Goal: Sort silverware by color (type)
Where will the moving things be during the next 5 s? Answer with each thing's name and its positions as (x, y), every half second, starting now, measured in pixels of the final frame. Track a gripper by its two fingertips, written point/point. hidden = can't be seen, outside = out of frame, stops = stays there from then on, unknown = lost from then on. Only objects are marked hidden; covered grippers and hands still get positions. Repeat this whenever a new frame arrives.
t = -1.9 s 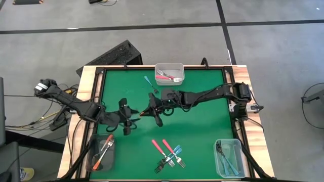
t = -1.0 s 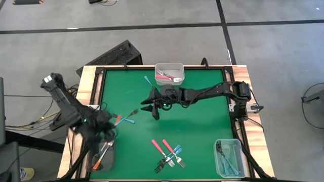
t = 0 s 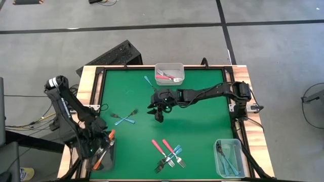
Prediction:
blue-handled fork: (123, 119) (123, 119) (123, 119) (123, 119) (122, 117) (120, 108) (134, 111) (148, 114) (152, 114) (153, 114) (154, 114)
robot's left gripper: (108, 127)/(111, 131) (123, 115)/(125, 119) (122, 115)/(123, 118) (121, 115)/(122, 118) (121, 117)/(121, 118) (127, 108)/(127, 108) (147, 106)/(147, 106) (154, 116)/(154, 116) (155, 116)/(155, 116) stops
robot's right gripper: (147, 113)/(148, 108) (155, 113)/(156, 108) (159, 114)/(160, 110) (161, 114)/(161, 110) (162, 114)/(163, 109) (170, 109)/(171, 105) (162, 106)/(163, 103) (154, 115)/(154, 110) (156, 113)/(157, 111) (156, 116)/(156, 110) (153, 113)/(153, 110)

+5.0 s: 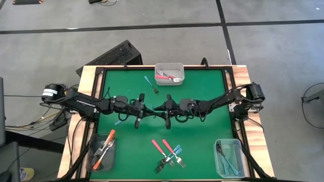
blue-handled fork: (154, 114) (165, 114) (180, 119) (213, 142) (221, 154) stops
blue-handled fork: (151, 84) (151, 84) (151, 84) (151, 84) (151, 84) (151, 84) (151, 84) (151, 84) (152, 84) (154, 90) (158, 101)
robot's left gripper: (155, 114)/(155, 114) (155, 113)/(155, 113) (154, 102)/(155, 105) (150, 95)/(151, 98) (150, 93)/(150, 95) (149, 94)/(149, 95) (140, 96)/(141, 98) (134, 99)/(135, 101) (132, 100)/(133, 101) (132, 101)/(133, 102) (147, 108)/(147, 112)
robot's right gripper: (153, 113)/(153, 110) (153, 112)/(153, 112) (179, 120)/(179, 120) (216, 146)/(217, 145) (221, 151)/(226, 149) (190, 117)/(194, 113) (160, 100)/(163, 95) (156, 96)/(157, 92) (158, 94)/(158, 90) (159, 94)/(159, 94) (161, 111)/(161, 111)

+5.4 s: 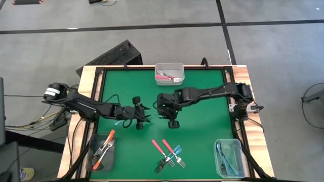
blue-handled fork: (161, 109) (156, 110) (154, 107) (154, 105) (162, 105) hidden (223, 153) (225, 157) stops
blue-handled fork: (126, 117) (126, 117) (126, 117) (126, 117) (126, 117) (126, 117) (126, 117) (126, 117) (126, 117) (126, 117) (137, 116)
robot's left gripper: (151, 109)/(151, 115) (152, 113)/(152, 113) (155, 109)/(155, 109) (154, 108)/(154, 108) (154, 109)/(154, 110) (151, 100)/(152, 103) (149, 92)/(150, 95) (149, 92)/(150, 95) (135, 105)/(136, 108) (128, 114)/(129, 116) (129, 116)/(129, 116)
robot's right gripper: (164, 119)/(164, 118) (166, 116)/(167, 112) (160, 110)/(160, 107) (152, 108)/(152, 104) (158, 107)/(158, 107) (193, 123)/(193, 123) (223, 148)/(224, 148) (223, 147)/(226, 144) (200, 110)/(203, 107) (189, 109)/(192, 106) (182, 107)/(184, 104)

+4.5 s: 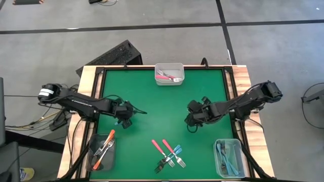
blue-handled fork: (126, 117) (137, 116) (147, 115) (152, 112) (162, 110) (186, 116) (216, 139) (226, 156) (231, 158) stops
robot's left gripper: (128, 114)/(129, 116) (129, 116)/(129, 116) (153, 115)/(153, 115) (154, 110)/(154, 110) (155, 107)/(155, 107) (153, 107)/(154, 109) (152, 98)/(153, 100) (151, 92)/(152, 94) (152, 96)/(152, 98) (150, 110)/(150, 112) (145, 109)/(145, 111)
robot's right gripper: (189, 109)/(192, 106) (182, 107)/(184, 104) (159, 118)/(160, 114) (153, 108)/(154, 103) (153, 104)/(153, 104) (179, 117)/(180, 117) (216, 144)/(217, 144) (224, 155)/(226, 154) (192, 137)/(195, 133) (171, 146)/(173, 141) (169, 146)/(172, 140)

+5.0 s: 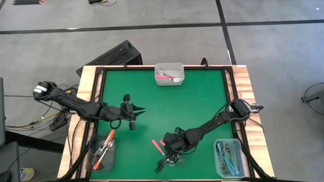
pink-handled fork: (172, 152) (176, 146) (174, 139) (174, 128) (174, 103) (169, 76) stops
robot's left gripper: (145, 109)/(145, 111) (144, 107)/(144, 109) (142, 106)/(143, 108) (143, 106)/(144, 108) (143, 105)/(144, 107) (141, 104)/(142, 106) (141, 104)/(141, 105) (144, 110)/(145, 113) (145, 105)/(147, 110) (146, 124)/(145, 129) (157, 143)/(155, 148)
robot's right gripper: (169, 146)/(172, 140) (171, 137)/(174, 132) (173, 143)/(176, 137) (169, 128)/(170, 126) (169, 101)/(169, 100) (164, 76)/(165, 72) (164, 81)/(167, 74) (169, 110)/(171, 103) (172, 119)/(175, 113) (173, 129)/(176, 122) (179, 140)/(182, 133)

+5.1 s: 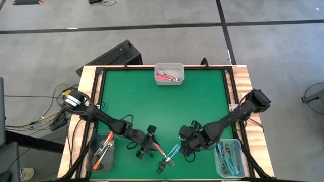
pink-handled fork: (163, 153) (161, 143) (160, 133) (158, 123) (165, 95) (167, 84) (170, 75) stops
blue-handled fork: (169, 155) (167, 150) (165, 146) (163, 142) (160, 142) (160, 142) (160, 142) (160, 142) (161, 141) stops
blue-handled fork: (169, 160) (168, 157) (167, 153) (166, 150) (168, 161) stops
robot's left gripper: (159, 145)/(157, 150) (163, 151)/(160, 155) (162, 145)/(162, 146) (155, 123)/(155, 124) (161, 94)/(161, 96) (163, 70)/(163, 71) (160, 69)/(161, 75) (155, 105)/(155, 110) (149, 123)/(149, 129) stops
robot's right gripper: (181, 142)/(184, 135) (185, 148)/(188, 141) (184, 145)/(187, 139) (182, 139)/(186, 133) (185, 126)/(189, 120) (184, 122)/(188, 116) (180, 126)/(185, 121) (164, 145)/(168, 139) (158, 145)/(161, 140) (163, 142)/(163, 142) (164, 131)/(164, 131)

